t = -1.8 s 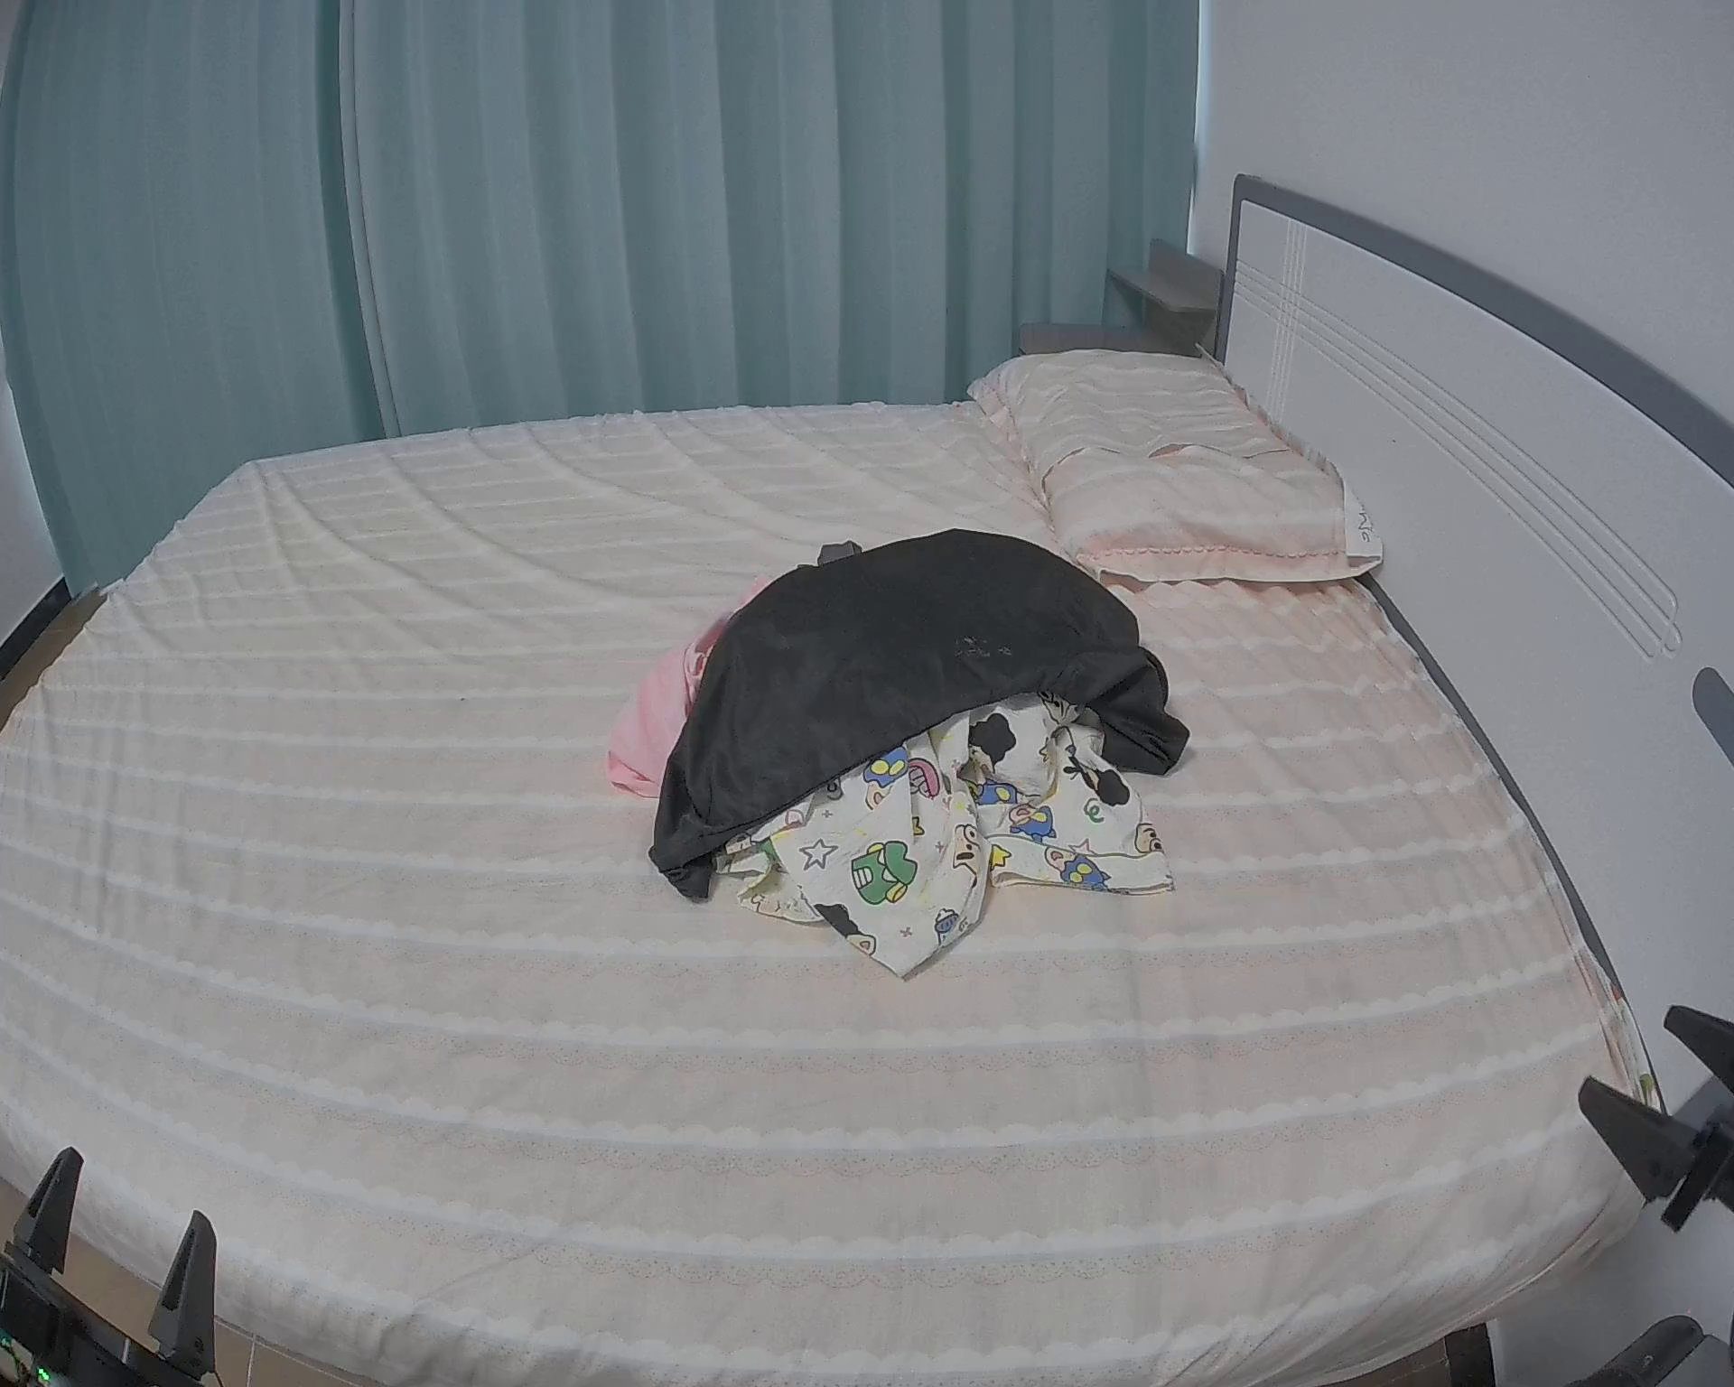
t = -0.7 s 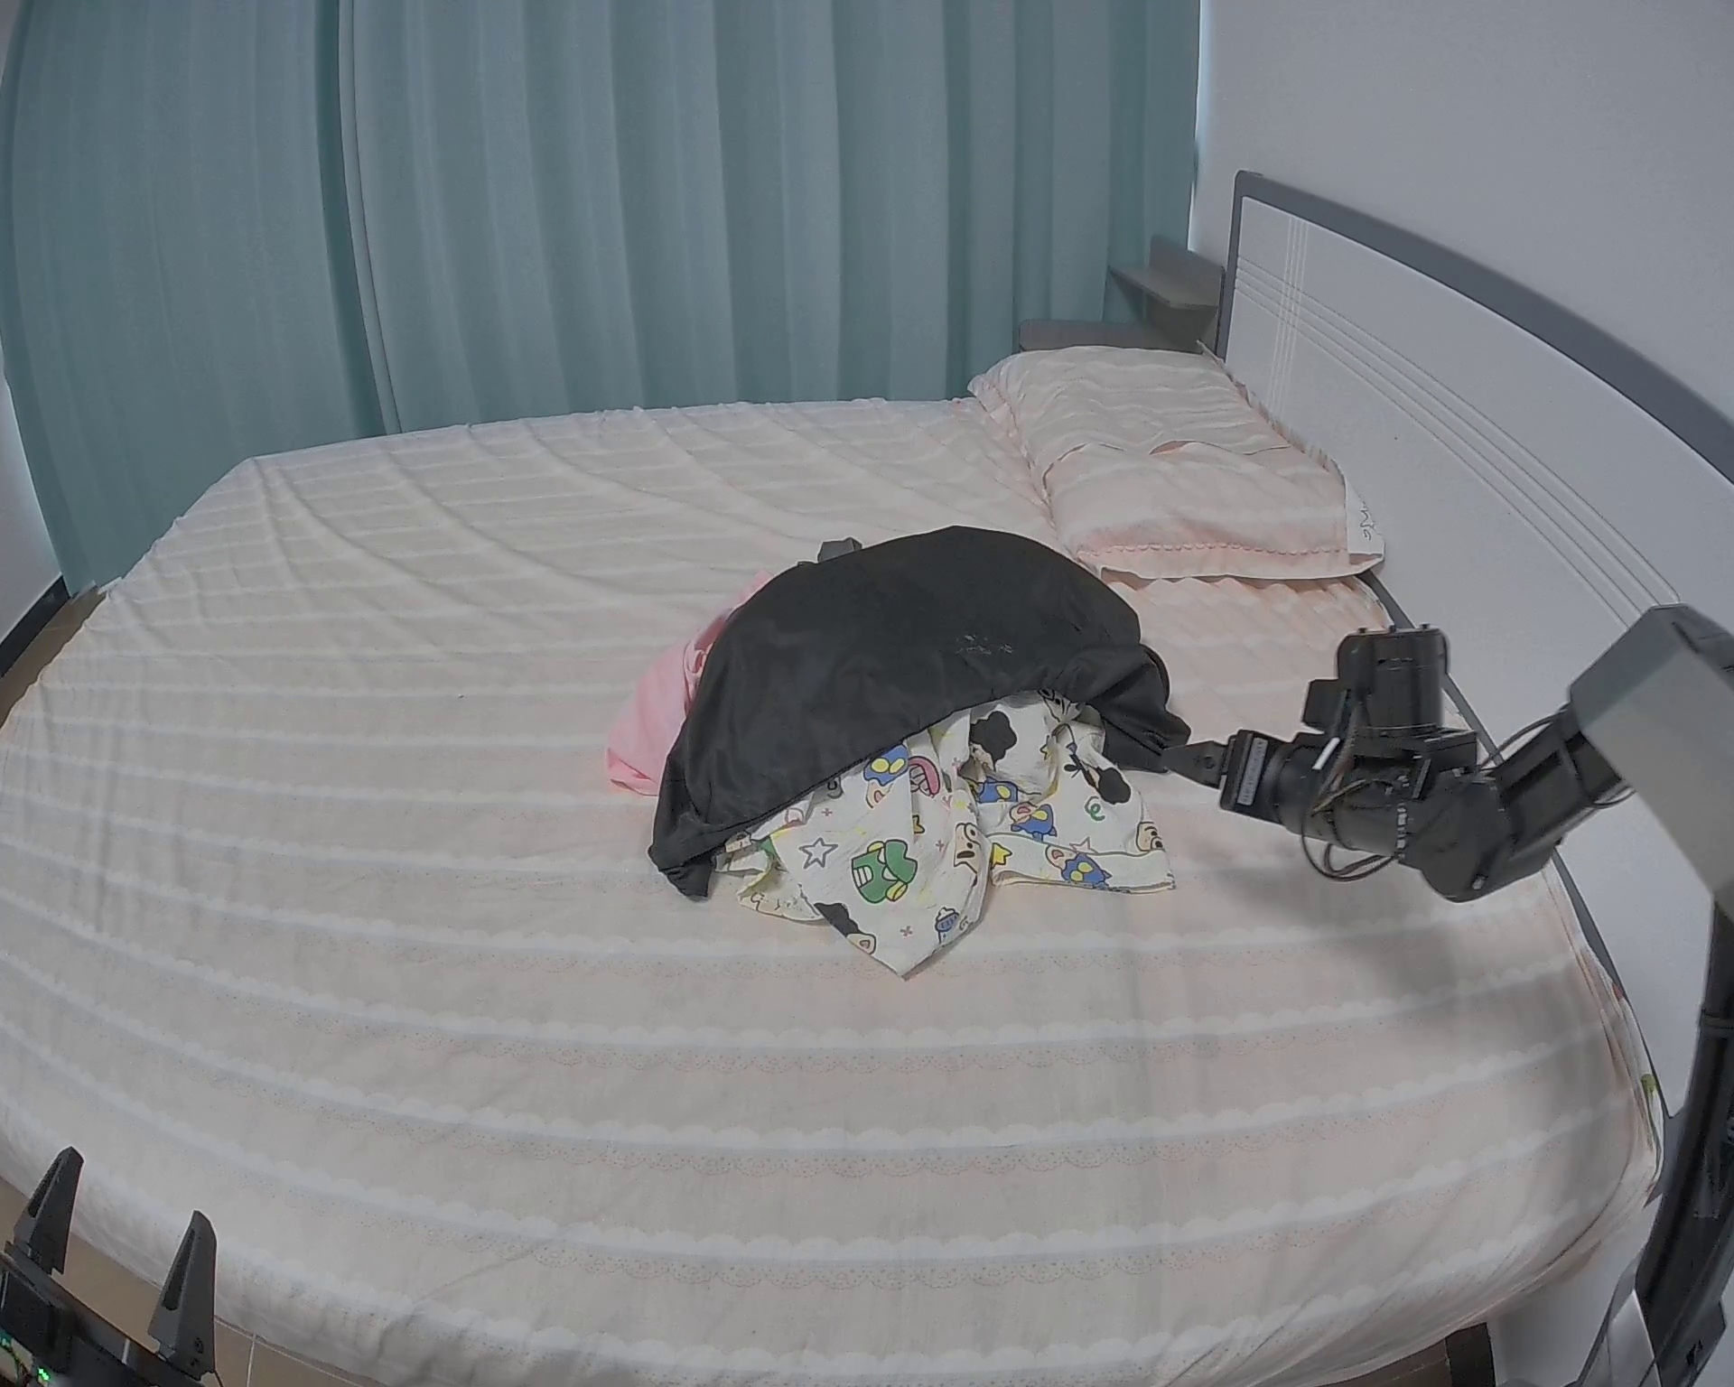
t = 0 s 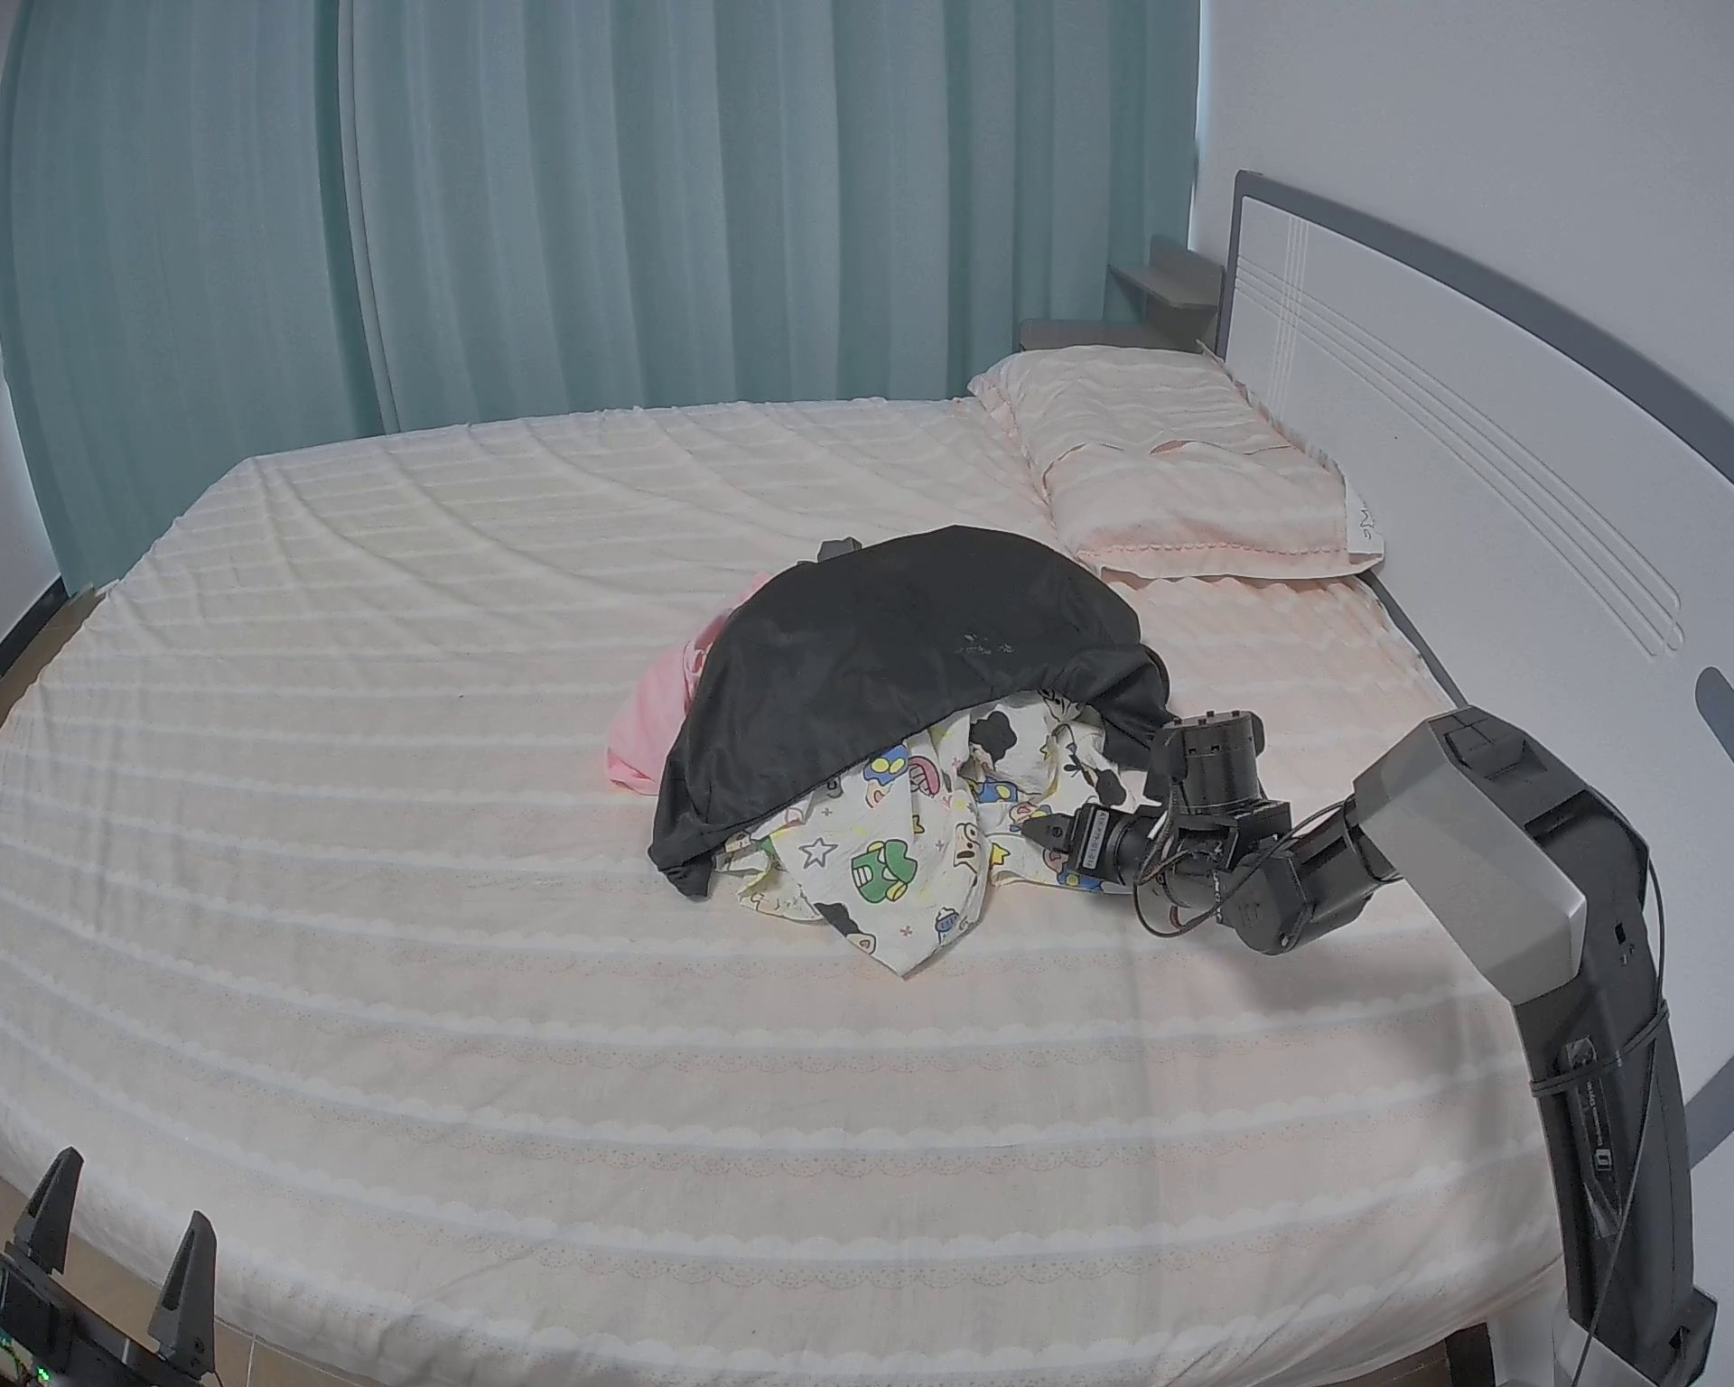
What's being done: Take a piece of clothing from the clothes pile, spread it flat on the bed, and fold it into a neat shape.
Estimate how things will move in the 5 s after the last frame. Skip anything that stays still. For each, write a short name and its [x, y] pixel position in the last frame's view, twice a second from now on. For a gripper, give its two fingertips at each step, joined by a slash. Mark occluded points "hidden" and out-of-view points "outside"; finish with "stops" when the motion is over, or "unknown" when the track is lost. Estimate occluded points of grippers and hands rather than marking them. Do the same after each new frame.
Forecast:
white cartoon-print pajama shirt: [937, 810] [937, 810] [943, 824] [965, 829] [1002, 856] [1038, 883] [1068, 901] [1090, 916] stops
robot's left gripper: [78, 1154]/[199, 1215] [78, 1154]/[199, 1215] [78, 1154]/[199, 1215] [78, 1154]/[199, 1215] [78, 1154]/[199, 1215] [64, 1138]/[183, 1202] [144, 1002]/[270, 1132] [440, 908]/[581, 1005] [786, 923]/[939, 974] [889, 901]/[1038, 932] [921, 932]/[1071, 969]
robot's right gripper: [1032, 828]/[1124, 853] [1045, 847]/[1055, 850] [1104, 888]/[1111, 890] [1181, 887]/[1187, 888] [1242, 998]/[1248, 999] [1311, 1021]/[1315, 1022] [1357, 976]/[1359, 977] [1382, 956]/[1383, 957] [1335, 858]/[1336, 860] [1273, 823]/[1274, 824] [1274, 809]/[1275, 811]

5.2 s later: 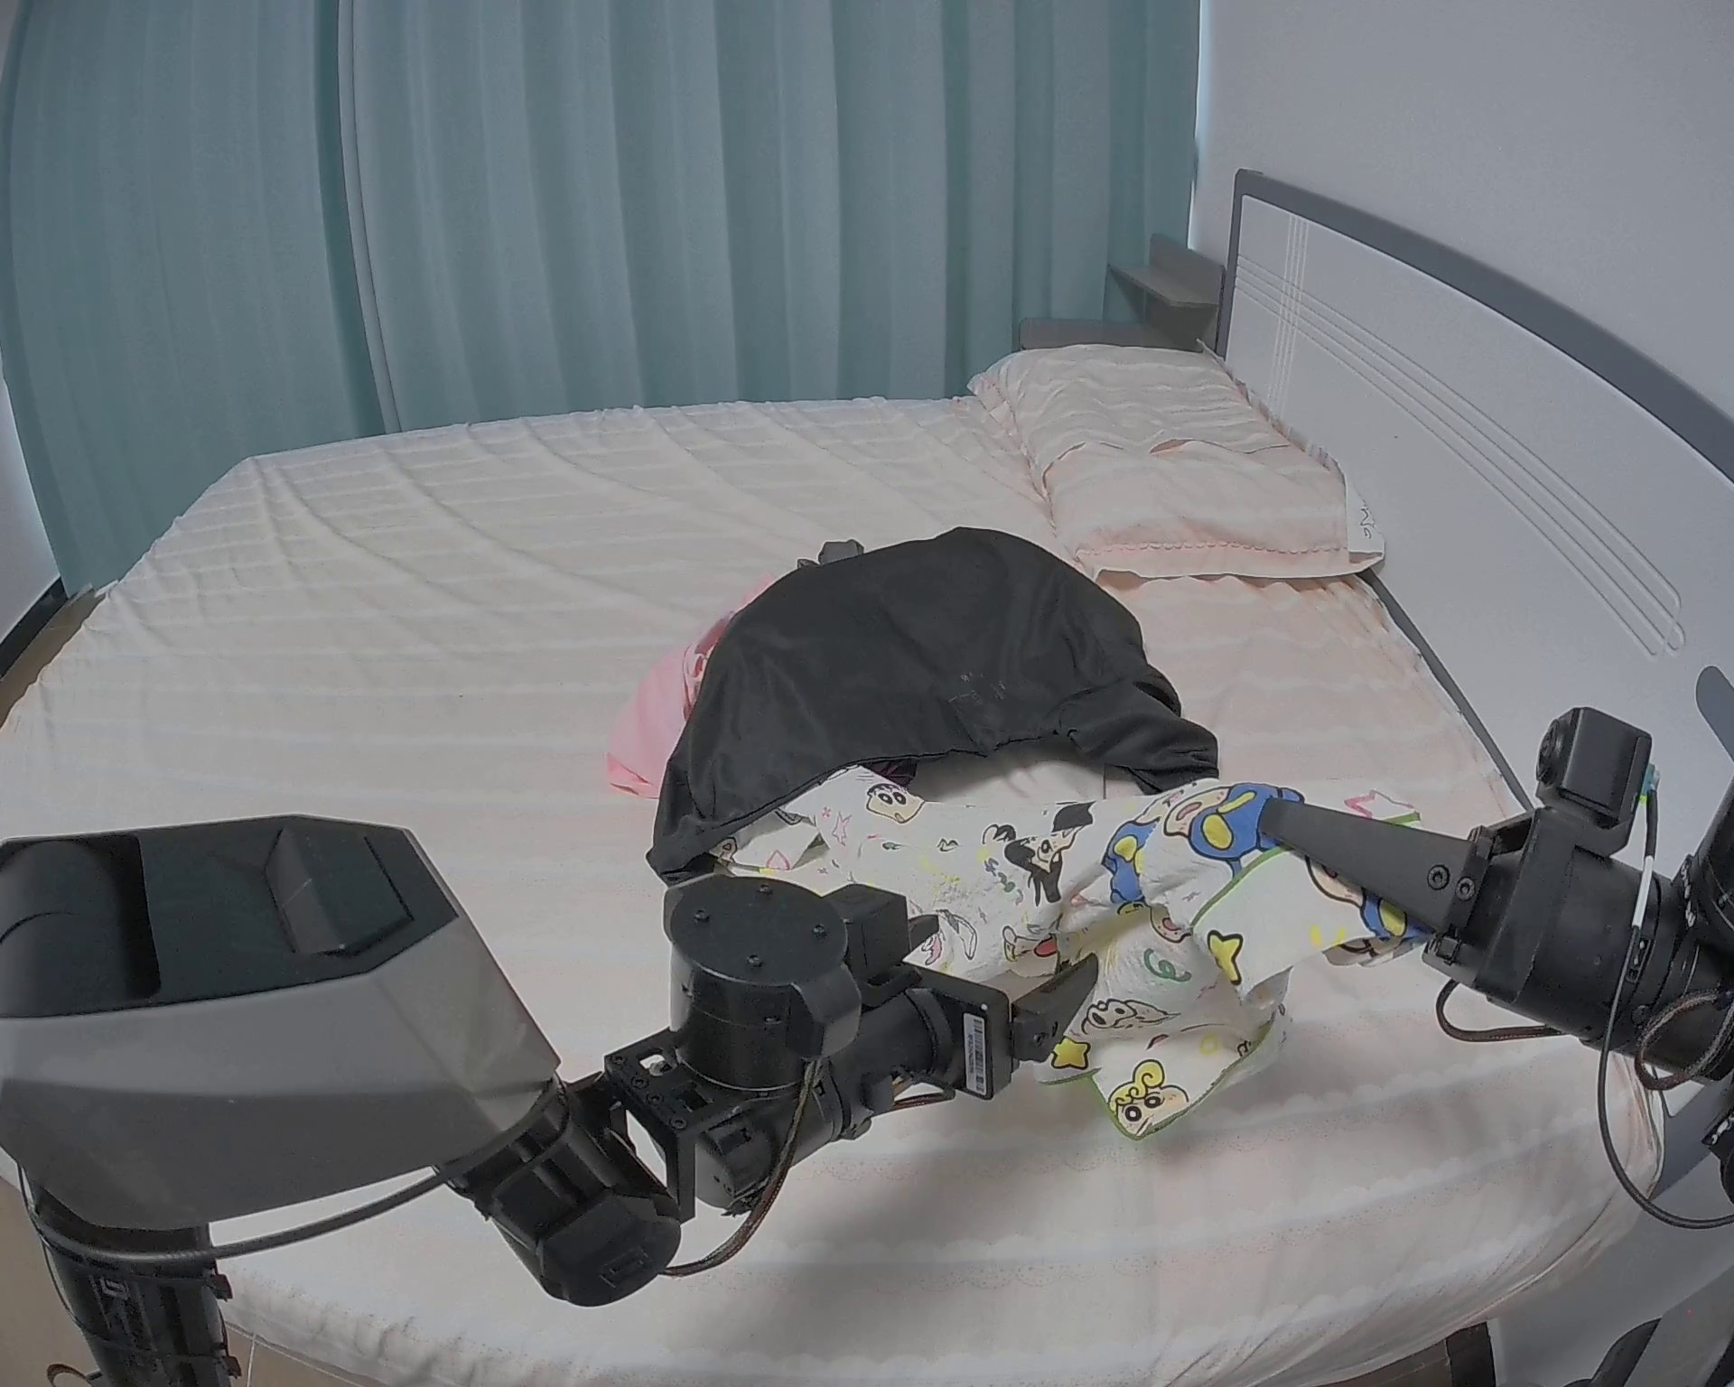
white cartoon-print pajama shirt: [1078, 916] [1111, 897] [1137, 879] [1143, 898] [1150, 917] [1084, 811] [1033, 848] [1007, 931] [981, 944] [966, 939] [954, 935]
robot's left gripper: [930, 922]/[1081, 959] [889, 878]/[1032, 877] [817, 909]/[944, 890] [827, 1011]/[833, 1011] [745, 911]/[751, 910] [651, 701]/[658, 700] [537, 680]/[544, 678] [519, 850]/[526, 850] [513, 881]/[520, 881] [510, 880]/[517, 879] [495, 859]/[502, 858]
robot's right gripper: [1271, 810]/[1272, 811] [1342, 709]/[1340, 712] [1366, 600]/[1364, 605] [1348, 626]/[1348, 631] [1358, 636]/[1361, 640] [1394, 491]/[1399, 495] [1363, 601]/[1368, 605] [1318, 726]/[1324, 729] [1297, 802]/[1303, 804] stops

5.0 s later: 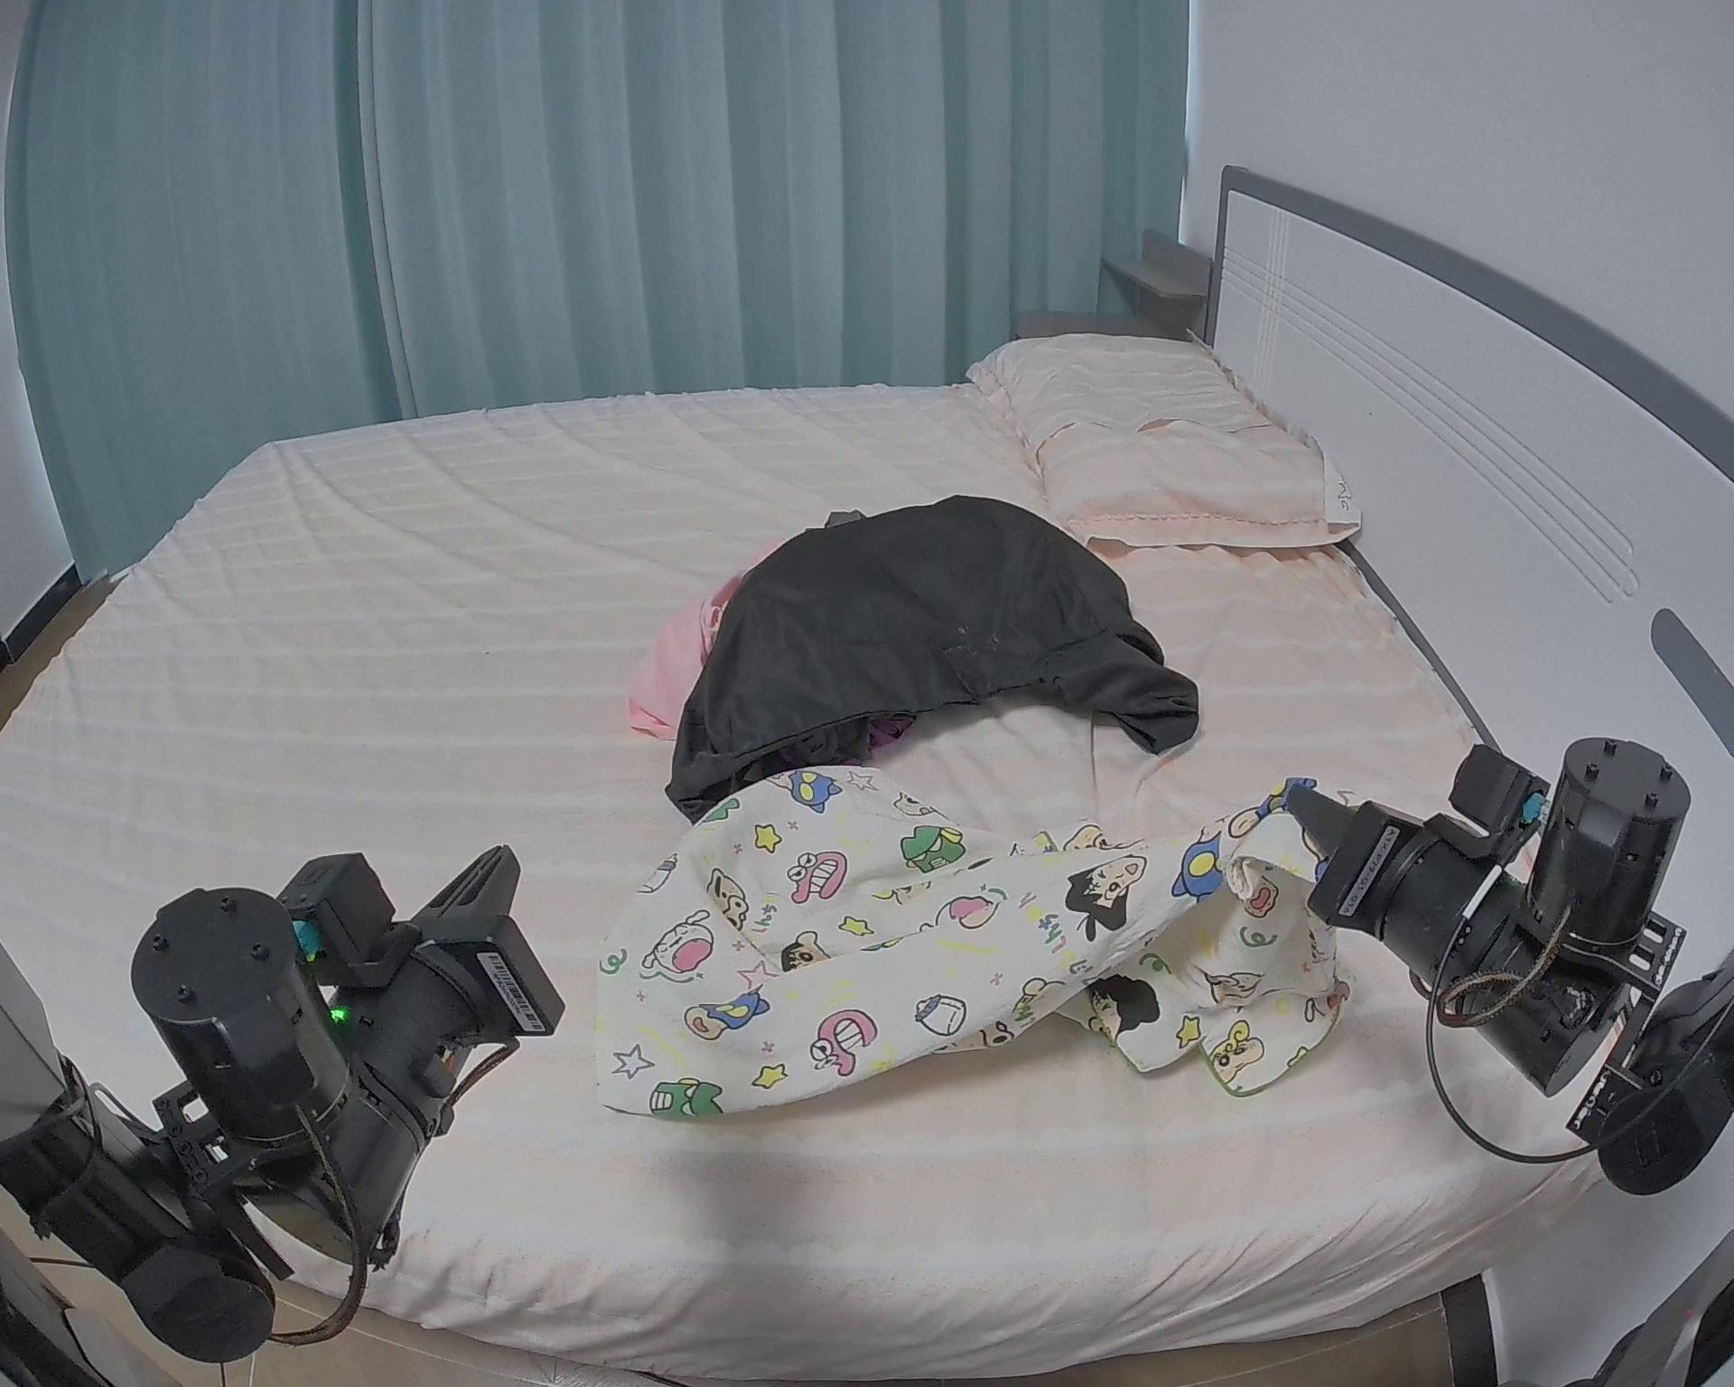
white cartoon-print pajama shirt: [954, 935] [1029, 938] [1116, 940] [1157, 947] [1162, 948] [1162, 948] [1162, 948] [1160, 944] [1157, 930] [1131, 922] [1132, 928]
robot's left gripper: [495, 859]/[502, 858] [475, 846]/[482, 846] [484, 857]/[491, 857] [717, 982]/[723, 982] [883, 1050]/[925, 1048] [915, 1089]/[1035, 1086] [944, 1091]/[1025, 1087] [953, 1084]/[958, 1084] [874, 986]/[879, 985] [771, 938]/[777, 937] [776, 1052]/[868, 1045]
robot's right gripper: [1297, 794]/[1304, 796] [1304, 775]/[1311, 777] [1310, 761]/[1316, 764] [1334, 750]/[1340, 753] [1344, 749]/[1350, 752] [1343, 753]/[1349, 756] [1340, 756]/[1346, 759] [1342, 754]/[1348, 757] [1349, 747]/[1355, 750] [1328, 645]/[1334, 649] [1329, 693]/[1335, 697]

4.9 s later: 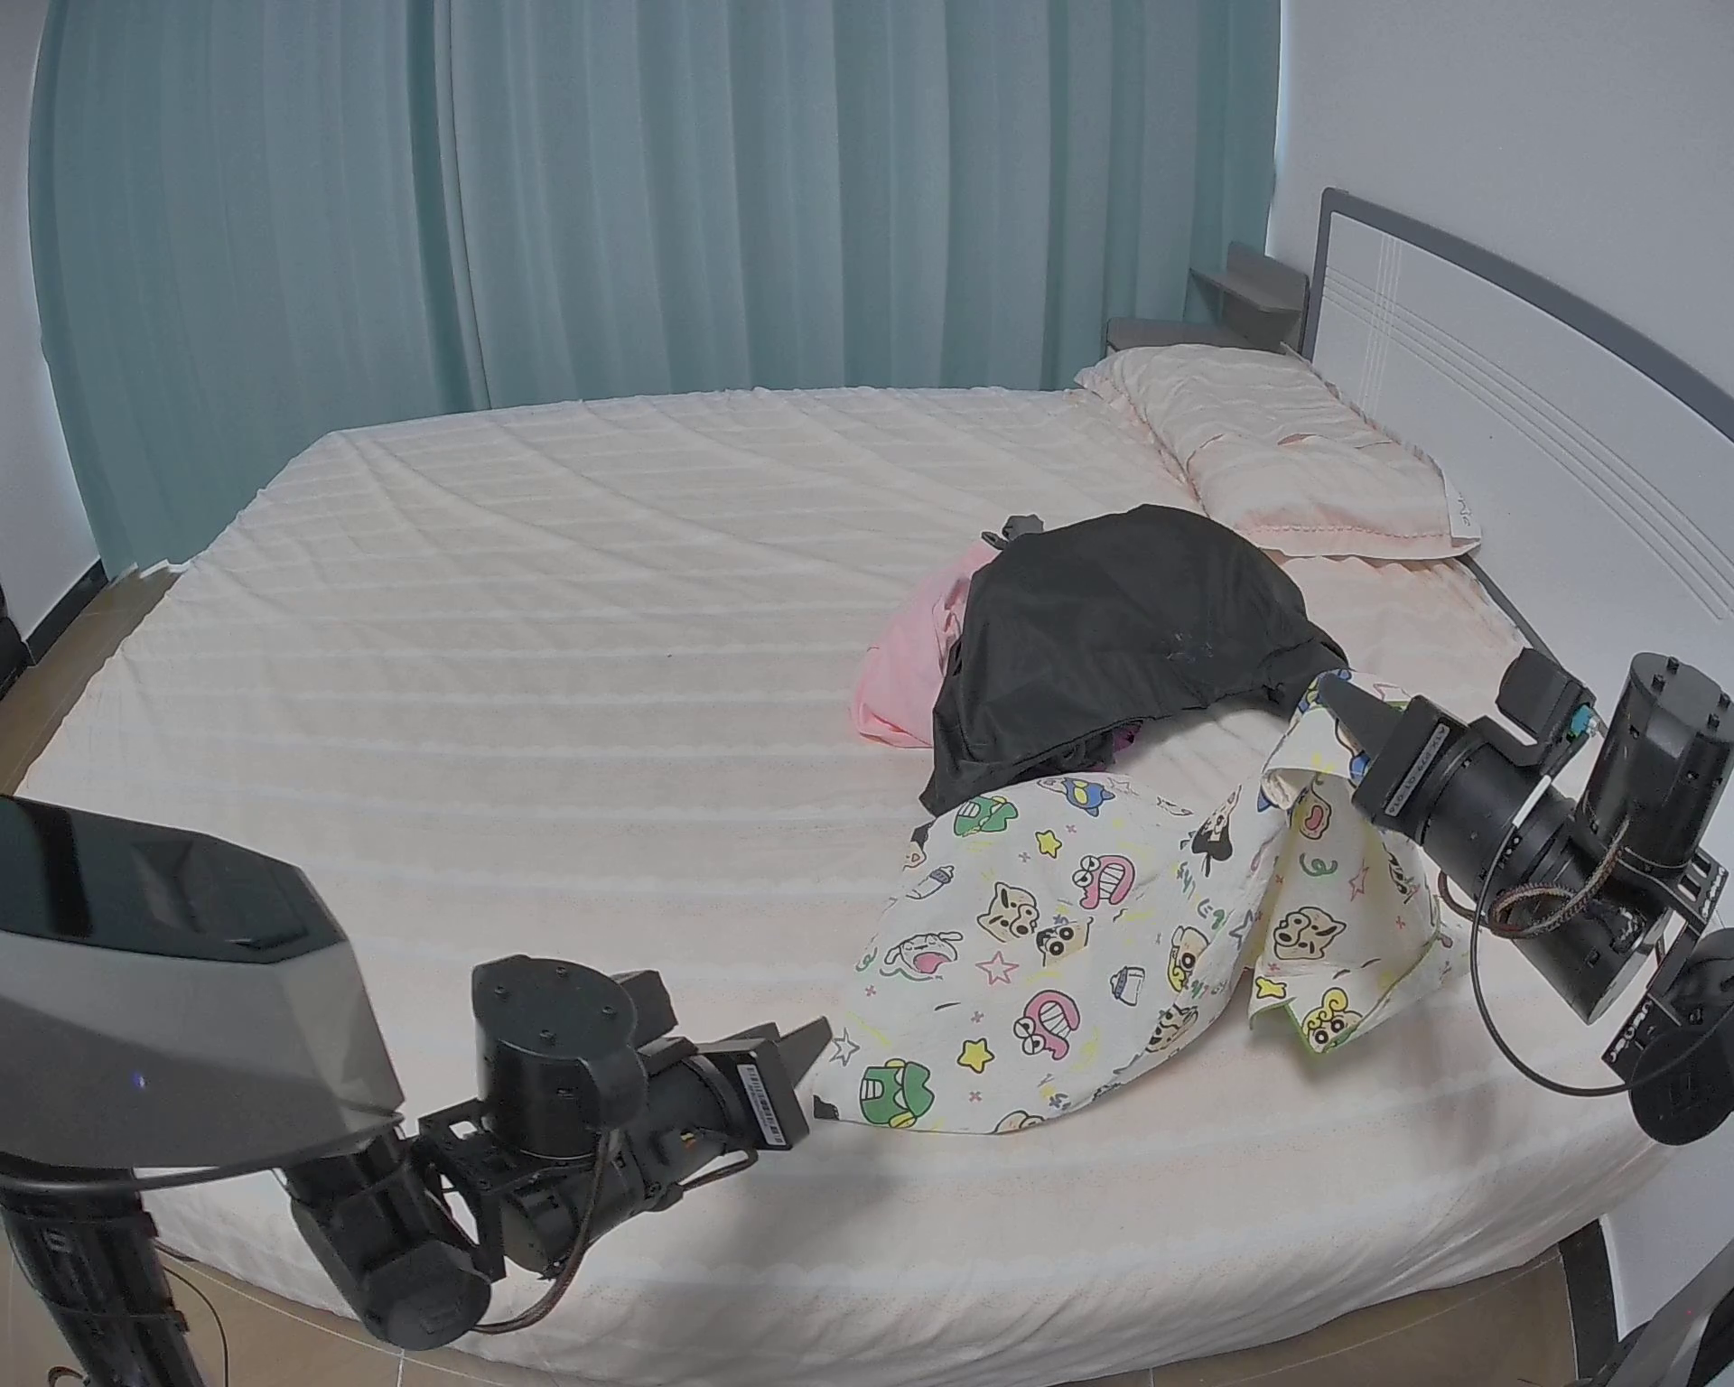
white cartoon-print pajama shirt: [1135, 927] [1119, 935] [1121, 933] [1122, 931] [1121, 928] [1119, 914] [1117, 899] [1134, 869] [1133, 843] [1125, 833] [1109, 846]
robot's left gripper: [773, 1029]/[818, 1025] [822, 1103]/[944, 1104] [865, 1065]/[950, 1063] [855, 1097]/[862, 1096] [813, 1012]/[821, 1012] [781, 968]/[790, 967] [762, 1035]/[863, 1032] [819, 1062]/[951, 1085] [880, 1020]/[1009, 1043] [868, 1014]/[907, 1017] [802, 944]/[807, 942]
robot's right gripper: [1330, 684]/[1336, 687] [1316, 727]/[1323, 730] [1311, 735]/[1317, 738] [1315, 738]/[1321, 741] [1332, 722]/[1338, 724] [1288, 651]/[1293, 654] [1246, 645]/[1252, 648] [1227, 554]/[1233, 558] [1184, 502]/[1191, 506] [1209, 462]/[1215, 466] [1251, 535]/[1257, 539]

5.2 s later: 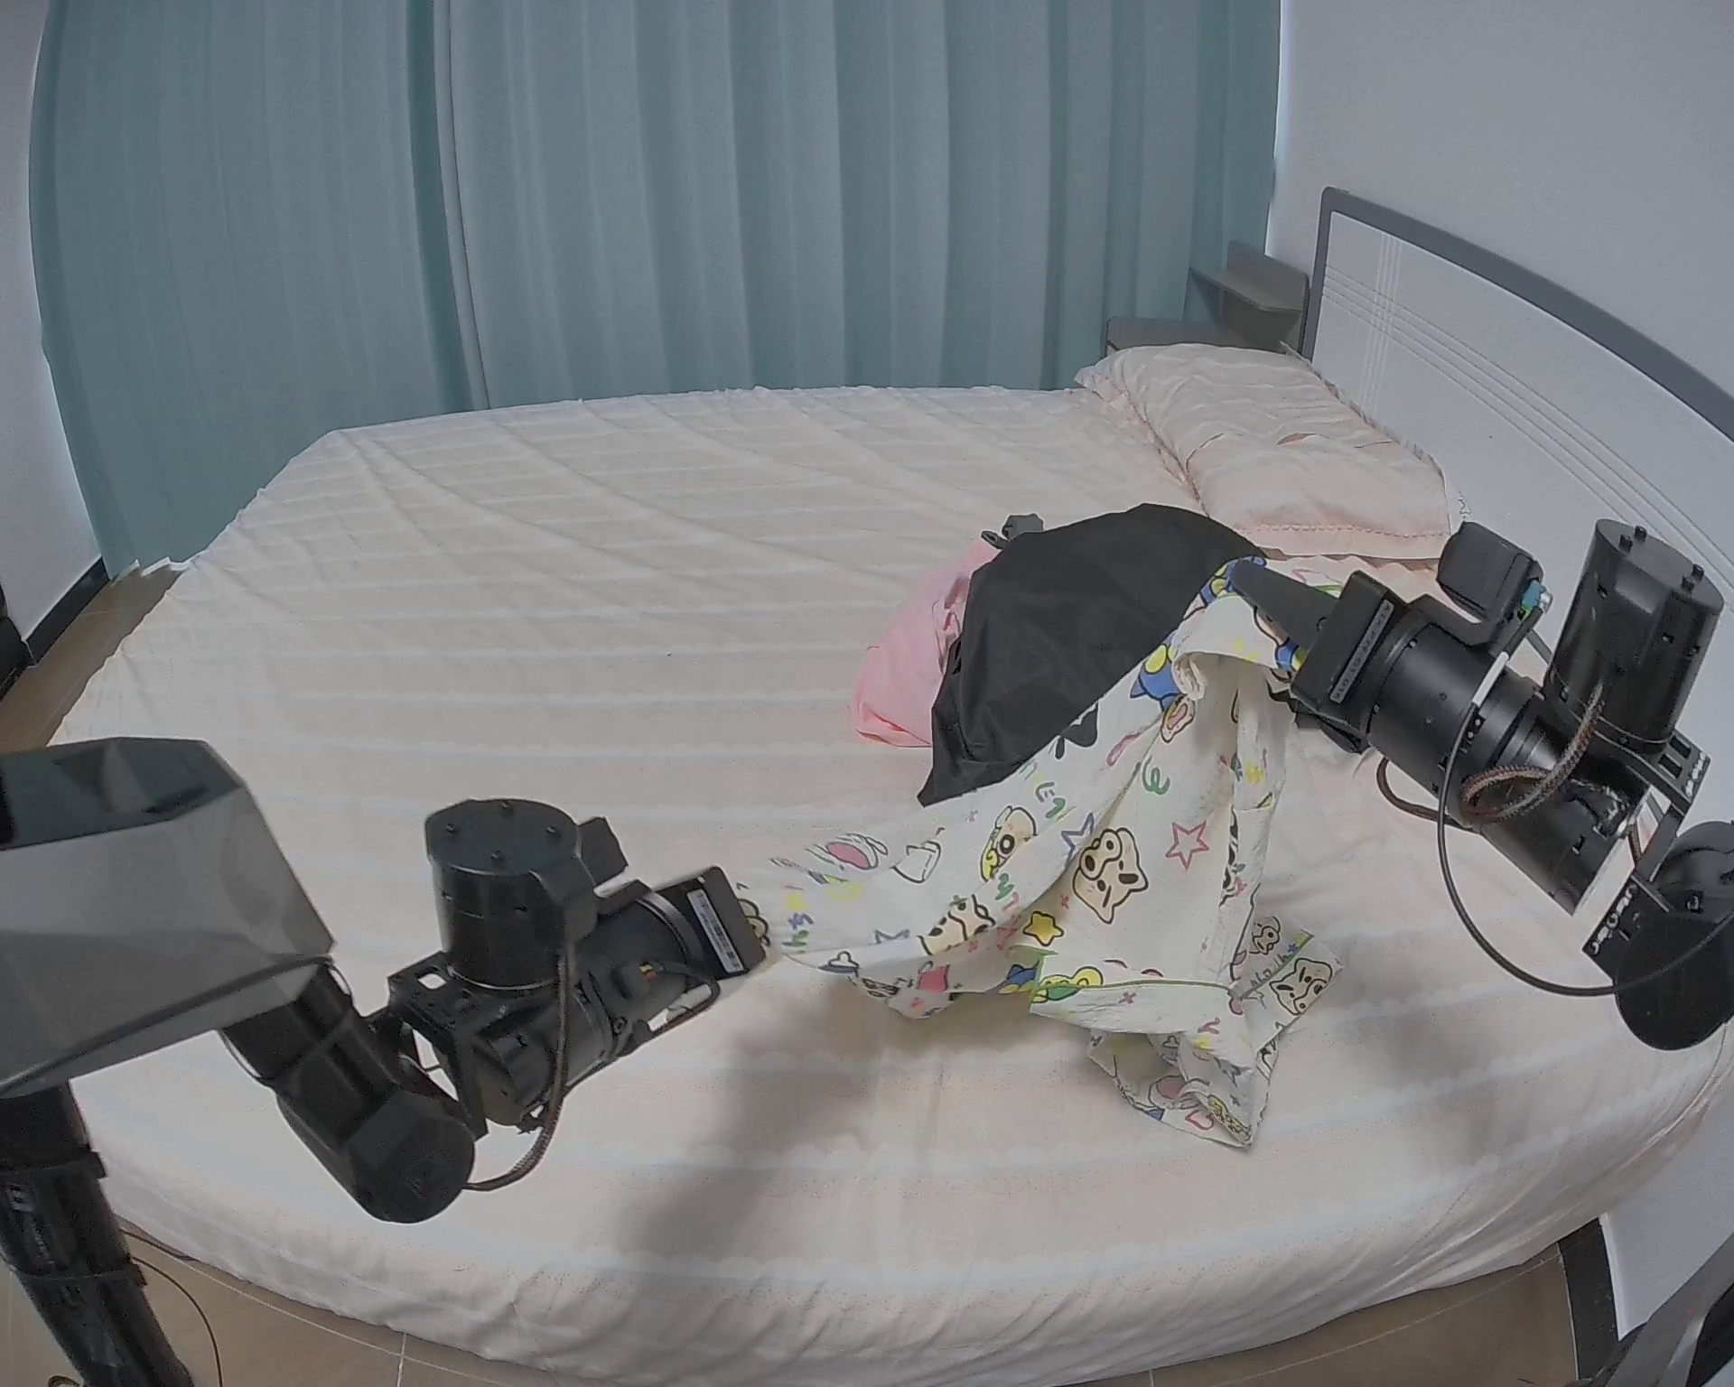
white cartoon-print pajama shirt: [1100, 856] [1005, 764] [955, 835] [919, 891] [933, 891] [948, 891] [961, 888] [972, 883] [984, 877] [987, 859] [983, 832]
robot's left gripper: [743, 876]/[749, 873] [549, 621]/[555, 619] [449, 622]/[455, 619] [459, 785]/[466, 783] [472, 818]/[478, 816] [468, 816]/[474, 813] [468, 811]/[474, 809] [466, 808]/[473, 806] [484, 806]/[491, 804] [463, 766]/[470, 763] [371, 656]/[378, 653]
robot's right gripper: [1242, 571]/[1248, 575] [1221, 413]/[1228, 418] [1219, 464]/[1226, 468] [1225, 671]/[1232, 675] [1263, 714]/[1268, 717] [1274, 704]/[1279, 708] [1292, 661]/[1297, 665] [1303, 654]/[1308, 658] [1320, 644]/[1325, 648] [1399, 623]/[1403, 627] [1523, 534]/[1524, 539]

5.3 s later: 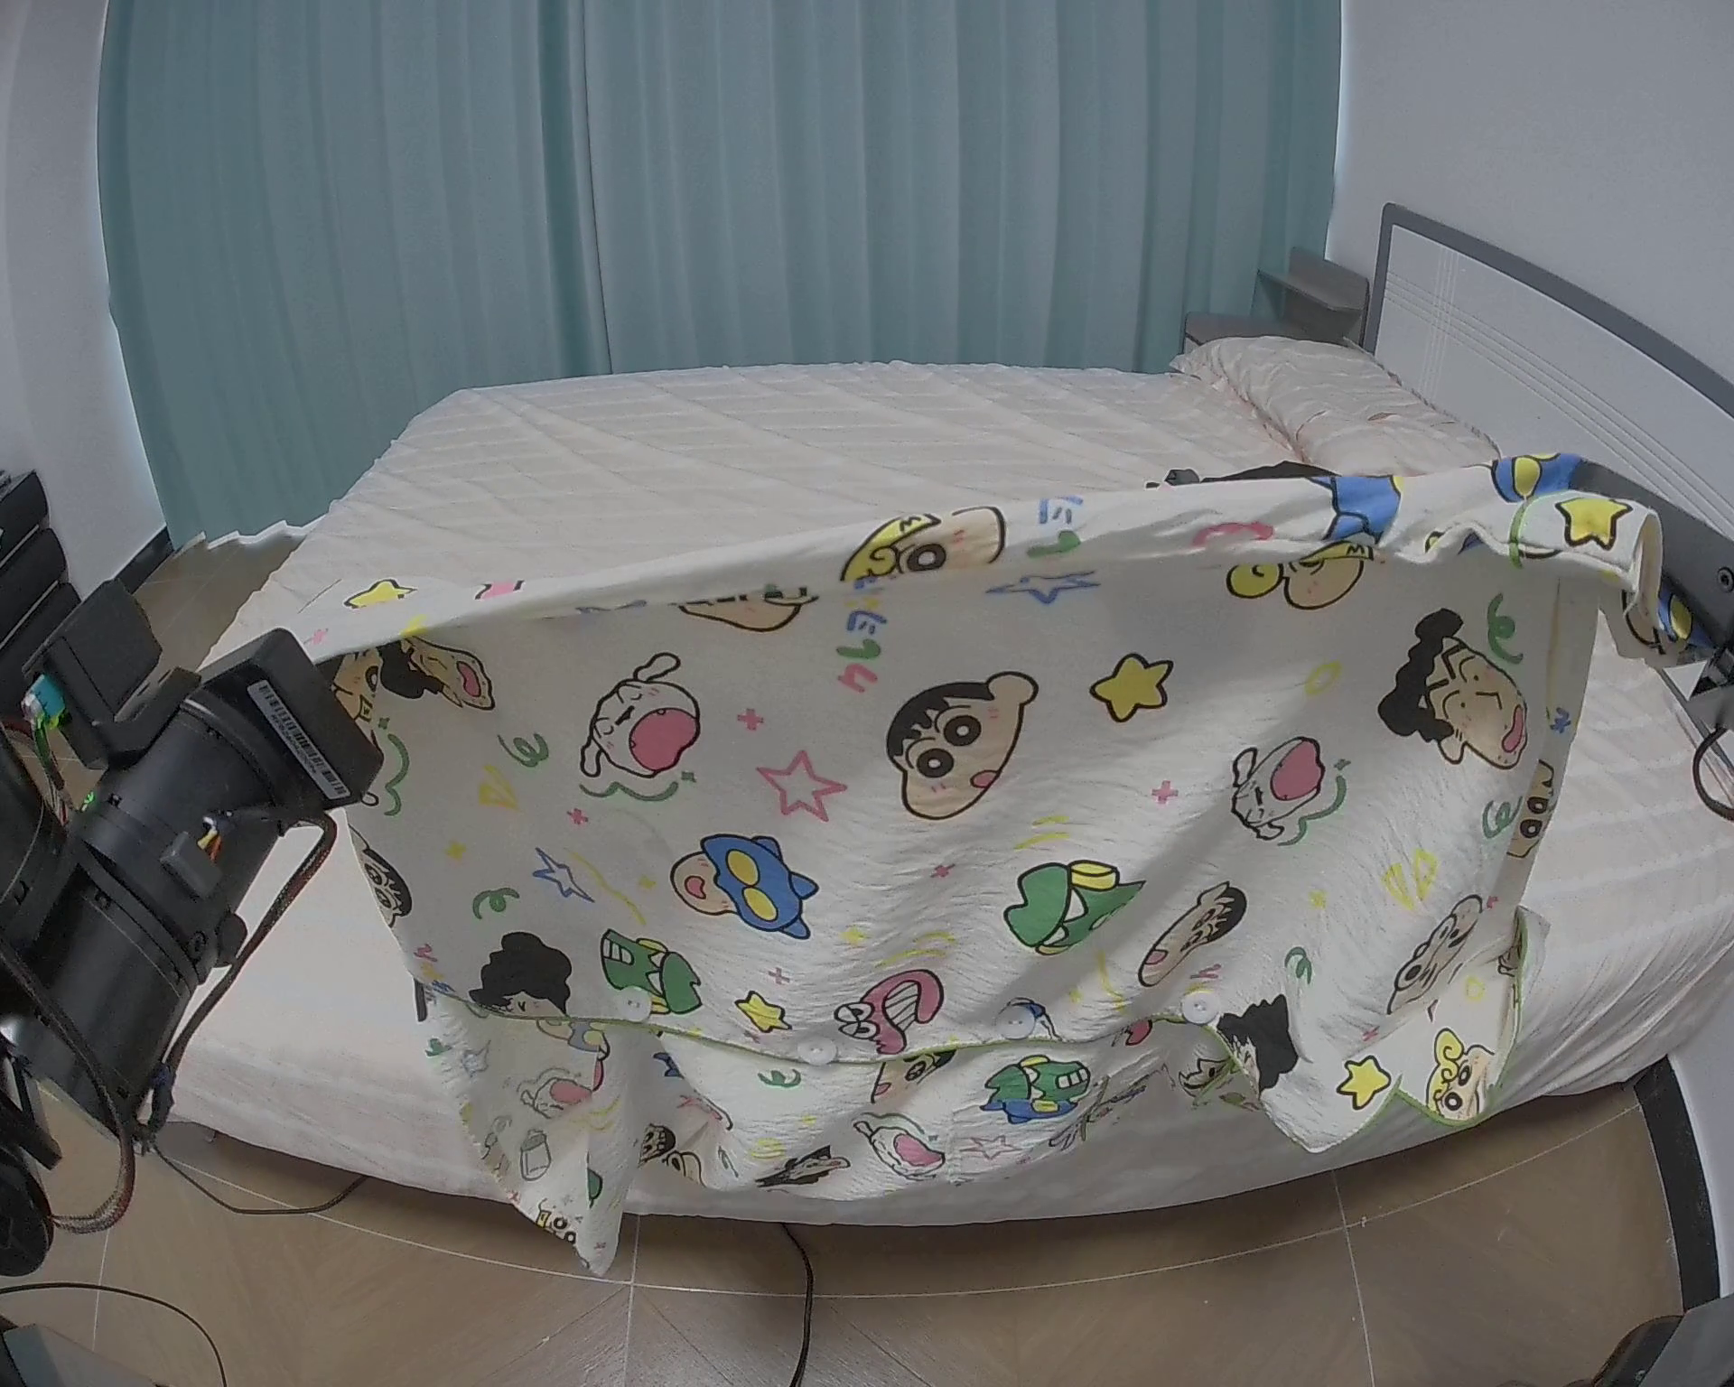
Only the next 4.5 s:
white cartoon-print pajama shirt: [981, 815] [958, 788] [947, 787] [941, 825] [935, 878] [925, 916] [908, 939] [900, 953] stops
robot's left gripper: [343, 599]/[350, 596] [376, 563]/[383, 559] [480, 517]/[487, 514] [550, 568]/[556, 565] [595, 674]/[601, 672] [554, 703]/[667, 661] [488, 716]/[593, 674] [469, 691]/[573, 647] [452, 719]/[552, 659] [461, 877]/[560, 802]
robot's right gripper: [1584, 467]/[1583, 473] [1476, 405]/[1478, 412] [1346, 394]/[1351, 400] [1288, 423]/[1292, 428] [1241, 530]/[1246, 534] [1180, 512]/[1253, 583] [1196, 571]/[1265, 650] [1231, 684]/[1301, 758] [1267, 838]/[1337, 888] [1231, 892]/[1302, 929]

